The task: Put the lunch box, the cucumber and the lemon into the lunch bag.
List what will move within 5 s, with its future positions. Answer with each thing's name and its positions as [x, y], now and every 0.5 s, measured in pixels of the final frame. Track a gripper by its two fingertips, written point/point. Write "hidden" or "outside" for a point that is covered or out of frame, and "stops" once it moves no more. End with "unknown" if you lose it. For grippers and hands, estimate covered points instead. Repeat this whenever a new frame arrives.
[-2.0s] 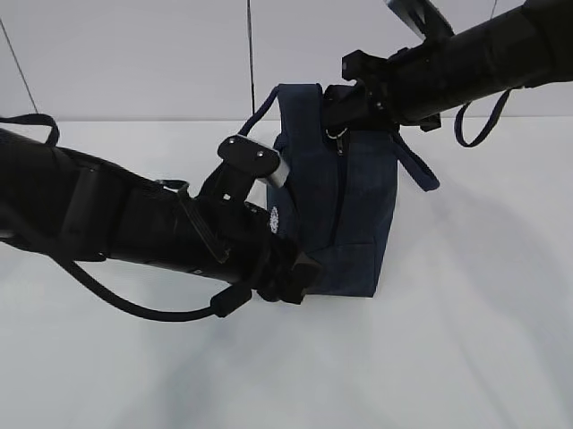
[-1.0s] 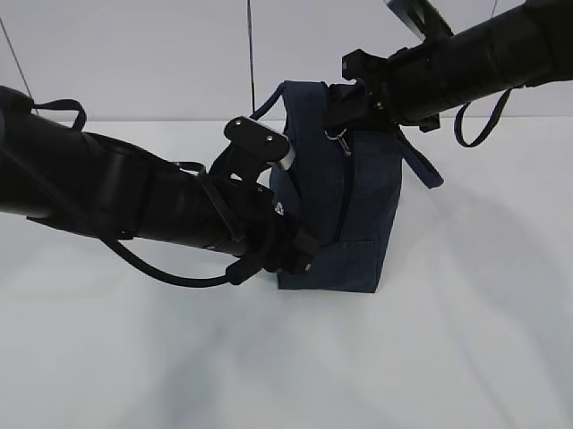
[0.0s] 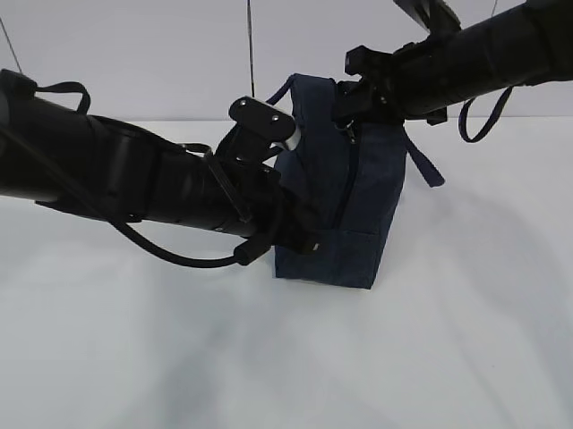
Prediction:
robot's left gripper: [323, 222]/[323, 222] [321, 225]/[321, 225] [321, 225]/[321, 225] [320, 225]/[320, 225] [320, 226]/[320, 226] [322, 227]/[322, 227] [316, 213]/[343, 230] [309, 172]/[337, 177] [305, 166]/[323, 164] [320, 172]/[331, 168] [324, 170]/[324, 170]
robot's right gripper: [330, 118]/[330, 118] [340, 107]/[341, 107] [330, 104]/[331, 104] [328, 110]/[328, 110] [329, 114]/[329, 115] [340, 120]/[340, 120] [339, 118]/[339, 118] [339, 117]/[339, 117] [336, 116]/[337, 116] [335, 116]/[336, 117] [341, 106]/[341, 106]

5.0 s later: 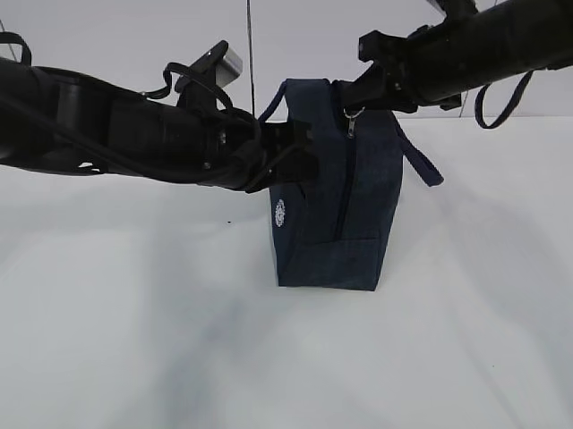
navy blue lunch bag: [336, 184] [336, 184] [335, 186] [334, 189] [334, 203] [333, 216] [322, 213] [272, 176] [252, 158] stops
robot's left gripper: [324, 170]/[324, 170] [324, 172]/[325, 172] [324, 177]/[325, 177] [320, 195]/[320, 195] [303, 239]/[304, 239] [296, 241]/[296, 241] [269, 220]/[269, 220] [202, 129]/[203, 129] [192, 94]/[192, 94] stops
robot's right gripper: [341, 105]/[342, 105] [341, 98]/[342, 99] [328, 63]/[328, 63] [321, 62]/[321, 63] [326, 78]/[327, 78] [343, 109]/[343, 110] [352, 122]/[352, 122] [351, 122]/[351, 122] [347, 121]/[347, 122] [353, 123]/[353, 123] [352, 118]/[353, 119]

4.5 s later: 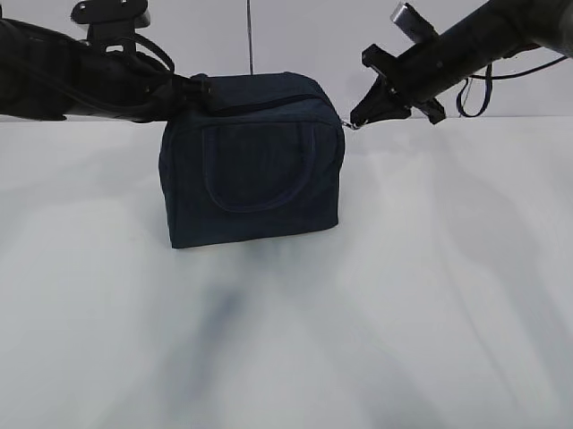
robot's left gripper: [191, 97]/[191, 97] [190, 97]/[190, 97] [190, 97]/[190, 97] [191, 97]/[191, 97] [191, 97]/[191, 97] [191, 98]/[192, 98] [191, 98]/[192, 98] [191, 98]/[192, 98] [197, 99]/[197, 99] [198, 100]/[198, 100] [207, 102]/[207, 102]
robot's right gripper: [353, 123]/[353, 124] [353, 118]/[353, 118] [344, 114]/[344, 114] [349, 134]/[350, 135] [350, 163]/[350, 163] [343, 160]/[343, 160] [340, 145]/[349, 158] [372, 119]/[382, 133] [397, 97]/[411, 107] [429, 102]/[446, 110] [480, 98]/[500, 104]

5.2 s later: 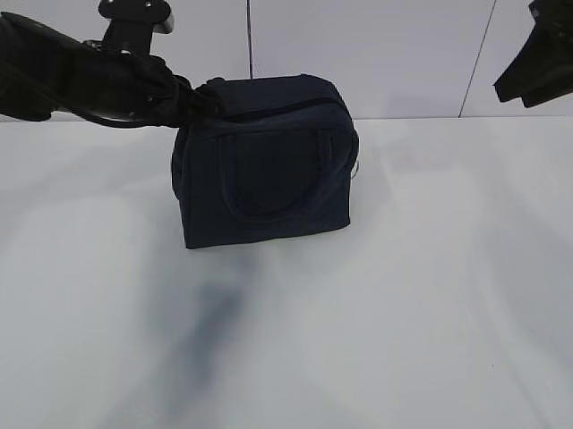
robot's left gripper: [208, 105]/[211, 105] [178, 114]/[204, 123] [120, 94]/[139, 123] outside/[9, 86] outside outside outside outside stops
robot's right gripper: [495, 95]/[516, 101] [526, 94]/[548, 99] [553, 102]/outside outside outside outside outside outside stops

